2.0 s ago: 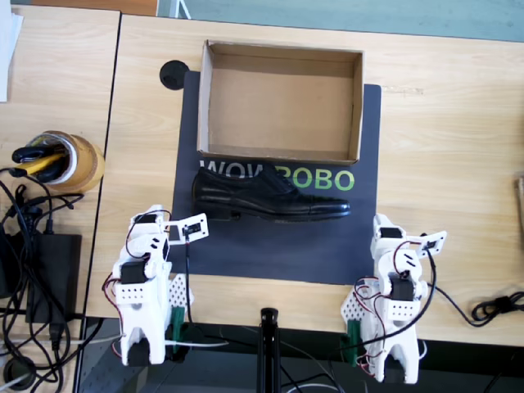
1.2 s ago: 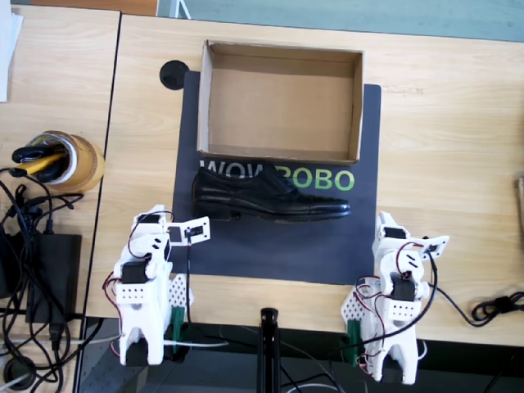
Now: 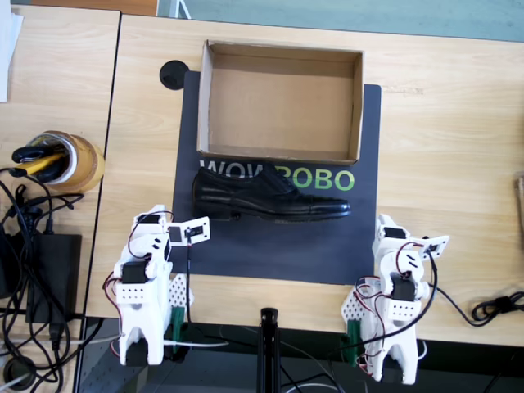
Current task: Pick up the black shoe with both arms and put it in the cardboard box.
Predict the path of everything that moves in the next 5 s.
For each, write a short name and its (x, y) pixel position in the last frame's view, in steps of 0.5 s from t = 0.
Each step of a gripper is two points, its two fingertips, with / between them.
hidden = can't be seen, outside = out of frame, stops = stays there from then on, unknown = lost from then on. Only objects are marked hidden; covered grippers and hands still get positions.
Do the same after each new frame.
black leather shoe: (267, 196) (267, 196) (267, 196) (267, 196) (267, 196) (267, 196) (267, 196) (267, 196) (268, 196) (268, 196) (268, 177)
robot's left gripper: (166, 203)/(166, 203) (166, 202)/(166, 202) (164, 197)/(164, 197) (169, 197)/(169, 197) (192, 211)/(192, 211) (192, 214)/(188, 238) (197, 219)/(188, 263) (208, 218)/(194, 261) (215, 212)/(201, 249) (217, 209)/(204, 239) (217, 198)/(205, 228)
robot's right gripper: (384, 219)/(384, 219) (388, 217)/(388, 216) (393, 211)/(393, 211) (380, 212)/(380, 212) (355, 222)/(355, 222) (358, 219)/(356, 208) (355, 224)/(346, 193) (342, 231)/(328, 200) (336, 224)/(323, 197) (336, 219)/(329, 204) (337, 210)/(331, 196)

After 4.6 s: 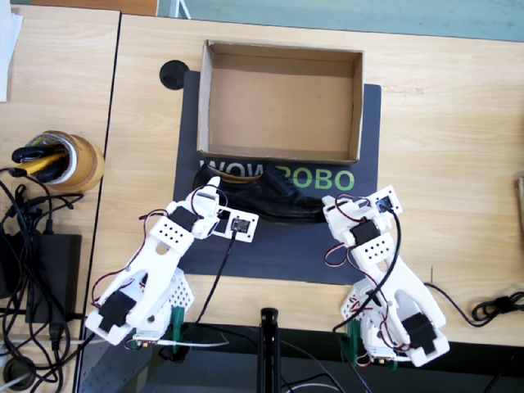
black leather shoe: (268, 196) (269, 173) (270, 150) (272, 127) (275, 115) (276, 110) (277, 109) (275, 109) (271, 107) (269, 103) (269, 98)
robot's left gripper: (217, 207)/(205, 238) (217, 195)/(205, 224) (209, 156)/(202, 183) (213, 126)/(208, 153) (217, 116)/(213, 143) (220, 115)/(215, 142) (220, 118)/(216, 145) (218, 123)/(214, 154) (221, 128)/(216, 158) (219, 127)/(213, 166) (221, 118)/(217, 147)
robot's right gripper: (336, 219)/(329, 203) (338, 206)/(332, 191) (343, 174)/(340, 159) (347, 147)/(346, 132) (346, 136)/(345, 122) (346, 132)/(346, 119) (347, 130)/(347, 110) (350, 130)/(350, 101) (350, 127)/(350, 118) (347, 128)/(347, 123) (347, 130)/(347, 129)

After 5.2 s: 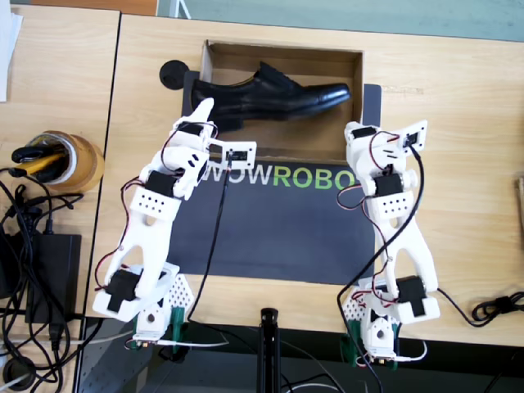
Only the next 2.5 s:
black leather shoe: (269, 97) (272, 108) (276, 118) (279, 129) stops
robot's left gripper: (216, 110)/(215, 127) (207, 125)/(207, 125) (184, 157)/(184, 157) (157, 185)/(157, 185) (156, 197)/(156, 197) (163, 201)/(163, 201)
robot's right gripper: (350, 130)/(350, 130) (359, 135)/(359, 135) (391, 157)/(391, 156) (437, 204)/(437, 203) (434, 222)/(434, 222) (408, 213)/(408, 213)

